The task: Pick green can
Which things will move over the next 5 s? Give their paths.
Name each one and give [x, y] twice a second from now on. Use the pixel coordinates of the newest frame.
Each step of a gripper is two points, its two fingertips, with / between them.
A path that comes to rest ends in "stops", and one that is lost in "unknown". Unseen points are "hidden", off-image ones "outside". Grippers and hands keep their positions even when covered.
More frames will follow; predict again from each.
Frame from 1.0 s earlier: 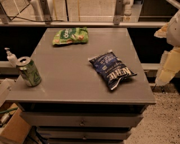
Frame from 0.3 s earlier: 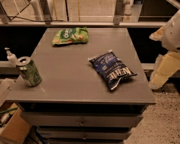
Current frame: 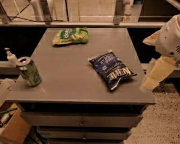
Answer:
green soda can: [29, 71] [29, 71] [29, 71] [29, 71] [29, 71] [29, 71] [29, 71] [29, 71] [29, 71] [27, 72] [25, 73]
robot gripper: [143, 90]/[144, 42] [121, 95]/[124, 49] [106, 97]/[112, 52] [94, 98]/[104, 53] [82, 100]/[96, 54] [63, 95]/[81, 55] [49, 92]/[69, 56] [35, 92]/[57, 58] [22, 93]/[46, 60] [16, 86]/[35, 60] [9, 78]/[25, 61]

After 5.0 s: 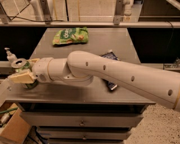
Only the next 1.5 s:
green soda can: [25, 73] [25, 72] [29, 62] [32, 53]
robot gripper: [9, 78]/[25, 61] [11, 74]/[25, 61] [15, 62]/[29, 51] [19, 53]/[33, 42]

